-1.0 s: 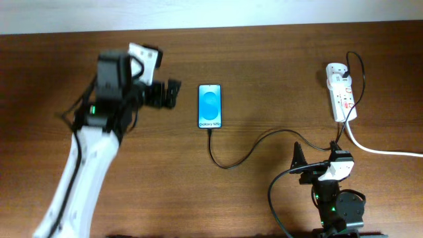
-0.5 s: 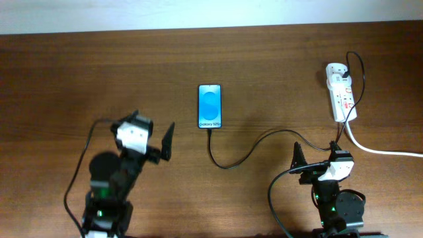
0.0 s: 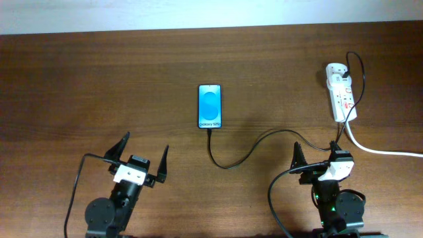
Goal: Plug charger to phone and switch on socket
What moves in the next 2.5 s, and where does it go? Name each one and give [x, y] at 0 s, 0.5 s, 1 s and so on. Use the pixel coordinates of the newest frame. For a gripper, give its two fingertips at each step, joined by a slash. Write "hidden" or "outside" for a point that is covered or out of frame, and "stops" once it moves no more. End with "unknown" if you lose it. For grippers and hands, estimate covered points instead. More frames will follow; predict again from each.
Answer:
robot's left gripper: [129, 133]/[166, 146] [126, 132]/[163, 144] [121, 138]/[159, 148] [127, 147]/[162, 156] stops

